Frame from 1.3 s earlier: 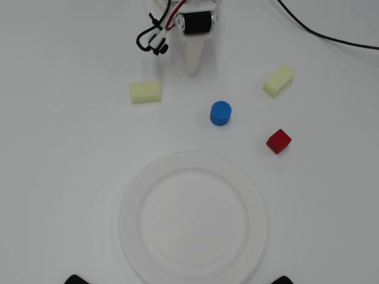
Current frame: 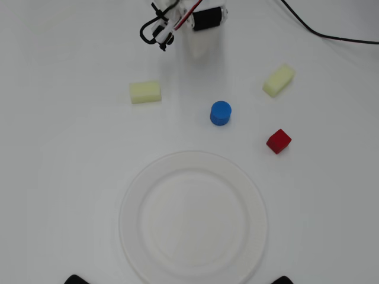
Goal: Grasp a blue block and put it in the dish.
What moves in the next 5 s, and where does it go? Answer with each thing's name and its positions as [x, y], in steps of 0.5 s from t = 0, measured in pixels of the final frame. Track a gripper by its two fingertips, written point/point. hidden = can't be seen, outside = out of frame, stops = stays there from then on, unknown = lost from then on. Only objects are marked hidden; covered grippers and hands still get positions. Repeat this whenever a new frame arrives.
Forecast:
blue cylindrical block: [221, 113] [221, 113] [220, 113] [220, 112] [210, 109] [187, 133] [174, 183] [177, 184] [180, 185] stops
white robot gripper: [198, 60]/[197, 57] [233, 105]/[215, 86] [240, 134]/[216, 105] [232, 132]/[214, 110] [217, 122]/[205, 110] [194, 146]/[184, 135] [182, 192]/[174, 175] [195, 160]/[181, 143] [208, 128]/[188, 111] [207, 93]/[188, 82] [197, 77]/[186, 71]

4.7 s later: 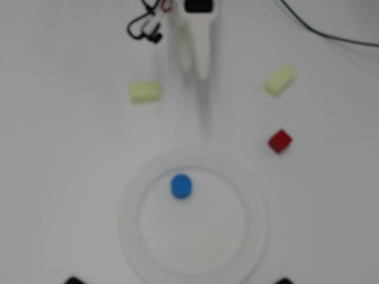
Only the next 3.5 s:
white robot gripper: [203, 79]/[186, 70] [193, 76]/[185, 71] [185, 74]/[185, 71] stops

